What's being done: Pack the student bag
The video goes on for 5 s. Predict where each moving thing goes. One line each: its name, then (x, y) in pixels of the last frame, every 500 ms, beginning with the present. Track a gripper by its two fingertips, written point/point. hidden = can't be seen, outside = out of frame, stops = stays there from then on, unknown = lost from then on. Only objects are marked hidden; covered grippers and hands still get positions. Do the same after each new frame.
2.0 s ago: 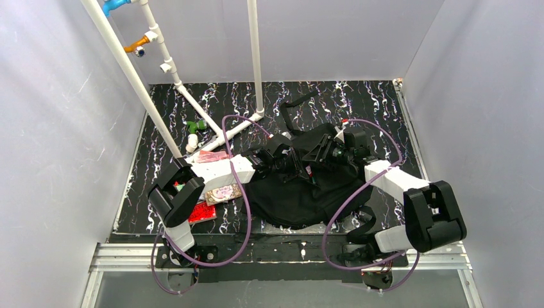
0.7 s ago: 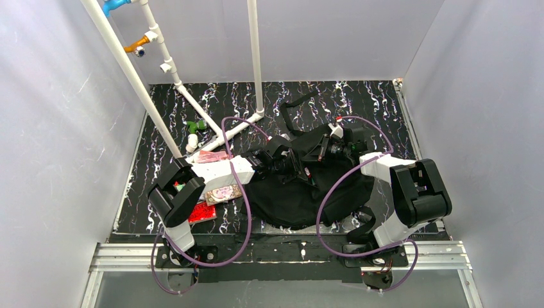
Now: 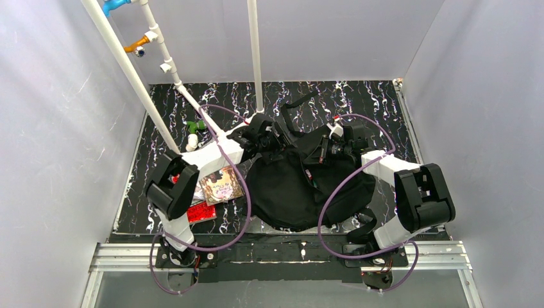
black backpack: (309, 180) (311, 182) (313, 183) (314, 185) (315, 185) (302, 171) (308, 173) (307, 172) (304, 168) stops
left gripper: (287, 145)/(284, 151) (287, 148)/(283, 153) (286, 150)/(282, 155) (296, 156)/(291, 161) (304, 161)/(298, 166) (291, 141)/(284, 147) (291, 138)/(276, 149) (271, 157)/(260, 173) (277, 183)/(269, 193) (272, 183)/(263, 191) (261, 169)/(251, 180)
right gripper: (318, 157)/(323, 162) (322, 162)/(327, 167) (327, 170)/(332, 174) (329, 174)/(334, 178) (331, 176)/(335, 181) (336, 178)/(340, 182) (338, 162)/(345, 168) (342, 163)/(352, 170) (333, 146)/(344, 153) (335, 157)/(344, 163) (341, 181)/(348, 187)

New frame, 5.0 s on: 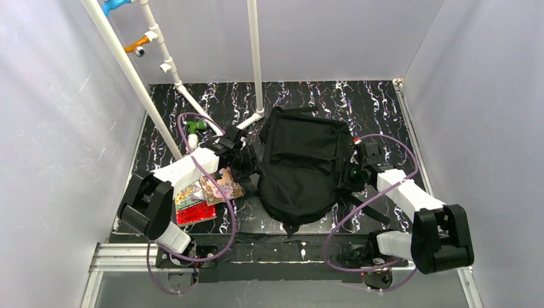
left gripper: (260, 168)/(250, 180) (256, 171)/(244, 182) (252, 174)/(239, 185) (249, 176)/(233, 187) (252, 172)/(239, 182) (260, 165)/(250, 174) (265, 160)/(259, 168) (266, 162)/(261, 167) (266, 163)/(261, 168) (264, 163)/(258, 172) (263, 164)/(256, 176)
right gripper: (341, 182)/(348, 189) (317, 178)/(324, 185) (293, 174)/(299, 181) (270, 171)/(274, 177) (269, 171)/(273, 177) (279, 173)/(284, 178) (287, 175)/(291, 180) stops

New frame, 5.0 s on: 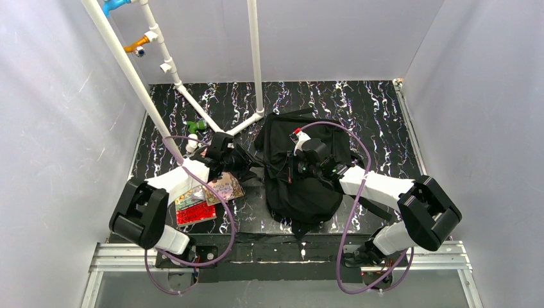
left gripper: (263, 164)/(256, 176) (263, 165)/(257, 174) (264, 165)/(259, 172) (265, 166)/(260, 170) (266, 168)/(262, 171) (271, 172)/(267, 176) (267, 174)/(260, 181) (251, 174)/(237, 185) (247, 177)/(231, 190) (263, 157)/(256, 175) (264, 159)/(260, 165)
right gripper: (286, 175)/(290, 180) (285, 175)/(289, 180) (284, 175)/(288, 180) (283, 175)/(288, 180) (280, 175)/(285, 180) (276, 170)/(281, 177) (269, 163)/(275, 172) (260, 161)/(266, 170) (258, 166)/(264, 174) (266, 174)/(271, 180) (270, 177)/(275, 183)

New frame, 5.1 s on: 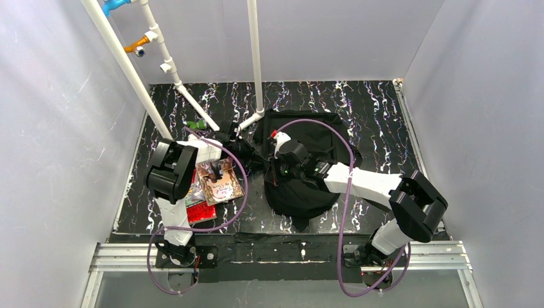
black backpack: (304, 163) (304, 163) (304, 164) (303, 164) (295, 161) (287, 163) (288, 165) stops
left gripper: (264, 159)/(260, 163) (259, 149)/(255, 154) (259, 152)/(247, 164) (264, 166)/(255, 176) (254, 173)/(249, 178) (244, 168)/(238, 178) (250, 171)/(244, 186) (254, 183)/(248, 193) (259, 187)/(253, 193) stops
right gripper: (270, 178)/(275, 183) (294, 193)/(300, 199) (291, 196)/(297, 202) (289, 197)/(295, 203) (310, 186)/(314, 193) (321, 180)/(325, 187) (291, 195)/(298, 201) (277, 214)/(284, 220) (289, 195)/(294, 205) (292, 188)/(301, 195) (288, 192)/(297, 197)

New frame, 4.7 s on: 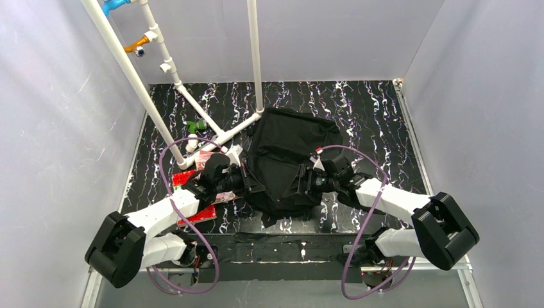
left gripper: (263, 186)/(257, 192) (260, 192)/(254, 198) (259, 195)/(254, 200) (259, 193)/(253, 198) (254, 190)/(248, 195) (252, 191)/(246, 198) (252, 189)/(245, 197) (253, 182)/(243, 193) (256, 173)/(241, 187) (258, 169)/(245, 181) (265, 153)/(260, 158)
right gripper: (290, 190)/(302, 195) (286, 193)/(294, 198) (297, 191)/(303, 196) (320, 184)/(325, 189) (336, 169)/(340, 178) (322, 164)/(328, 177) (283, 183)/(295, 197) (269, 189)/(282, 205) (270, 189)/(281, 205) (271, 185)/(283, 201) (275, 168)/(286, 184)

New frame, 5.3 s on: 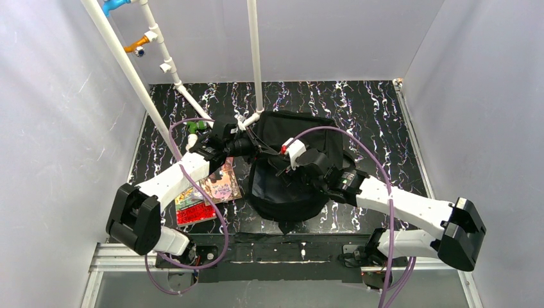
black backpack: (295, 166) (296, 167) (299, 172) (315, 168) (323, 164) (314, 164) (297, 163) stops
pink illustrated book: (220, 180) (220, 180) (220, 180) (220, 180) (220, 180) (220, 180) (219, 180) (219, 177) (220, 175) (223, 169) (225, 163)
left gripper: (272, 150)/(267, 154) (262, 159)/(254, 173) (262, 172)/(254, 183) (283, 149)/(277, 157) (268, 157)/(255, 166) (245, 177)/(229, 188) (228, 194)/(213, 208) (223, 190)/(212, 203) (220, 188)/(213, 199) (222, 182)/(217, 192) (223, 177)/(219, 185)
right gripper: (274, 163)/(280, 174) (287, 160)/(291, 167) (298, 157)/(302, 163) (311, 151)/(316, 156) (315, 141)/(320, 148) (305, 140)/(311, 147) (290, 143)/(295, 150) stops

